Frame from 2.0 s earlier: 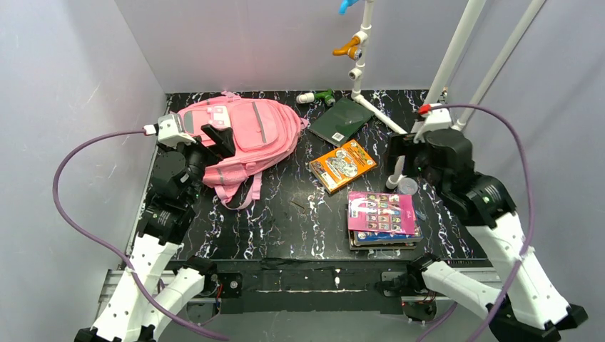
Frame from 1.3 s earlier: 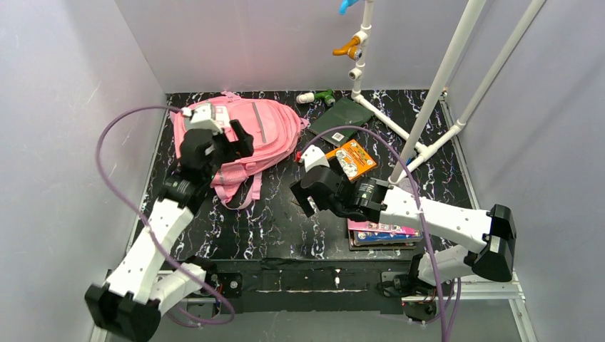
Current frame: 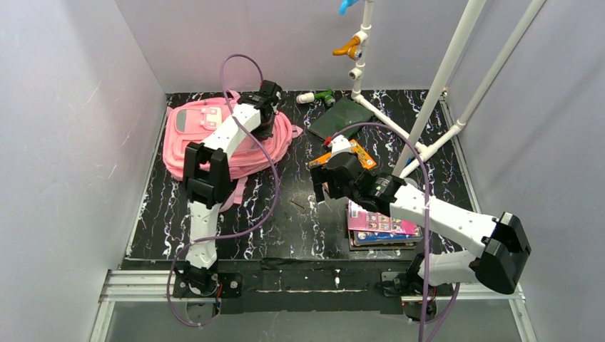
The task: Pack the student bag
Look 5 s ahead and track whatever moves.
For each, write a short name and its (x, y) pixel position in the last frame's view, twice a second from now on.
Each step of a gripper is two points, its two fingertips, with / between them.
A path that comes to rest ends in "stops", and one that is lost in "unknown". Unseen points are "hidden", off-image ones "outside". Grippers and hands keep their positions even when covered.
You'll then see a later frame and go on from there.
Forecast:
pink backpack: (228, 138) (231, 157) (231, 172) (225, 177) (222, 176) (221, 175) (221, 172) (238, 149) (238, 157) (237, 164) (236, 166)
robot's left gripper: (260, 138)/(260, 138) (248, 148)/(248, 148) (247, 162)/(247, 162) (239, 165)/(260, 168) (229, 200)/(251, 184) (235, 219)/(251, 198) (238, 212)/(254, 197) (216, 181)/(238, 167) (187, 186)/(215, 178) (263, 162)/(287, 170) (264, 173)/(279, 179)
robot's right gripper: (315, 188)/(342, 180) (302, 176)/(326, 172) (278, 143)/(298, 151) (278, 158)/(280, 160) (278, 154)/(292, 158) (291, 184)/(303, 186) (285, 179)/(285, 179) (264, 197)/(265, 196) (267, 219)/(283, 205) (297, 172)/(310, 169) (301, 159)/(312, 157)

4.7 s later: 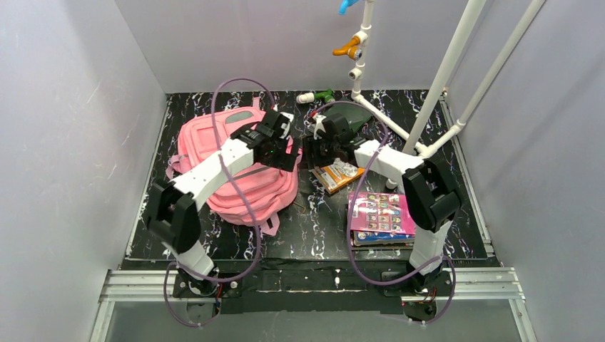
robot's left gripper: (267, 160)/(289, 167) (268, 176)/(273, 178) (262, 172)/(263, 172) (262, 168)/(263, 169) (262, 169)/(263, 169) (262, 168)/(263, 168) (261, 166)/(261, 166) (259, 165)/(260, 166) (257, 165)/(258, 165) (254, 163)/(255, 163) (254, 161)/(255, 161)
robot's right gripper: (299, 167)/(311, 164) (299, 158)/(310, 156) (294, 155)/(304, 150) (290, 156)/(297, 150) (293, 164)/(301, 159) (296, 166)/(304, 159) (301, 167)/(309, 159) (293, 166)/(301, 157) (297, 162)/(297, 162) (298, 161)/(298, 161) (288, 182)/(288, 182)

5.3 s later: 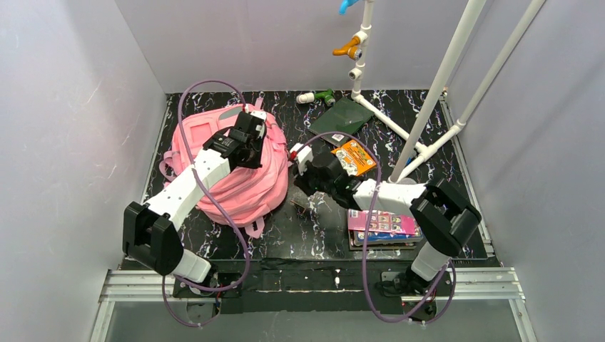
robot's left gripper: (254, 161)/(255, 161) (251, 166)/(252, 166) (250, 167)/(252, 167) (251, 167)/(252, 168) (251, 167)/(252, 168) (251, 167)/(252, 168) (251, 164)/(252, 164) (250, 158)/(251, 157) (249, 154)/(250, 154) (251, 149)/(252, 148) (247, 161)/(270, 163)
robot's right gripper: (294, 182)/(295, 181) (294, 166)/(302, 156) (290, 170)/(297, 157) (286, 168)/(292, 155) (285, 167)/(290, 155) (284, 164)/(285, 160) (287, 164)/(288, 163) (281, 184)/(282, 183) (282, 187)/(282, 186) (281, 190)/(282, 189) (288, 187)/(289, 187)

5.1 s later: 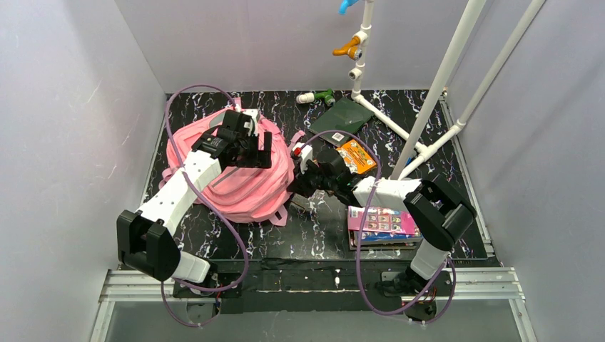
robot's left gripper: (247, 161)/(270, 164) (257, 168)/(279, 176) (265, 164)/(265, 164) (260, 137)/(260, 137) (239, 167)/(260, 167) (246, 205)/(263, 201) (249, 206)/(265, 201) (248, 206)/(265, 201) (249, 206)/(266, 201) (230, 202)/(251, 191) (246, 209)/(261, 201)
robot's right gripper: (288, 187)/(289, 187) (288, 188)/(289, 188) (289, 181)/(289, 180) (274, 203)/(275, 203) (284, 187)/(285, 186) (289, 187)/(290, 187) (285, 191)/(288, 187) (281, 192)/(284, 187) (279, 191)/(279, 191) (297, 177)/(297, 177) (301, 170)/(301, 170)

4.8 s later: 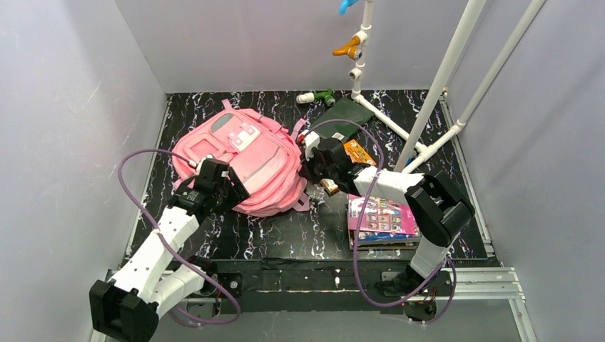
pink backpack: (240, 162) (242, 159) (247, 154) (252, 152) (255, 154) (254, 154) (253, 153) (249, 150) (235, 150) (228, 150) (231, 153)
robot's left gripper: (234, 204)/(248, 195) (257, 205)/(259, 203) (250, 194)/(250, 194) (249, 183)/(249, 183) (235, 193)/(253, 181) (246, 206)/(265, 195) (231, 197)/(255, 186) (223, 176)/(244, 162) (229, 170)/(230, 169) (221, 177)/(222, 175) (227, 180)/(227, 178)
robot's right gripper: (301, 172)/(301, 172) (300, 178)/(300, 178) (294, 192)/(294, 192) (269, 205)/(269, 205) (269, 203)/(269, 203) (267, 208)/(268, 208) (277, 203)/(278, 202) (282, 195)/(282, 194) (279, 184)/(280, 183) (278, 160)/(279, 160) (280, 181)/(281, 181)

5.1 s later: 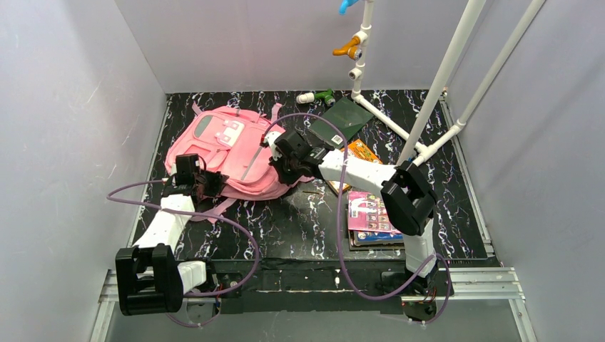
pink backpack: (233, 153) (235, 150) (237, 149) (237, 148) (234, 148) (232, 149) (236, 150) (237, 151) (240, 151) (248, 152) (236, 161)
robot's left gripper: (227, 180)/(228, 178) (229, 175)/(241, 162) (253, 148)/(272, 149) (261, 146)/(284, 152) (270, 142)/(270, 142) (265, 130)/(265, 130) (266, 122)/(266, 122) (264, 124)/(264, 123) (262, 125)/(263, 124) (261, 124)/(262, 123) (261, 140)/(261, 141)
robot's right gripper: (281, 181)/(281, 180) (288, 173)/(288, 172) (292, 168)/(292, 168) (291, 162)/(291, 162) (294, 163)/(294, 163) (289, 168)/(289, 167) (272, 182)/(273, 181) (252, 196)/(252, 195) (232, 197)/(233, 197) (262, 228)/(266, 208) (288, 198)/(303, 184)

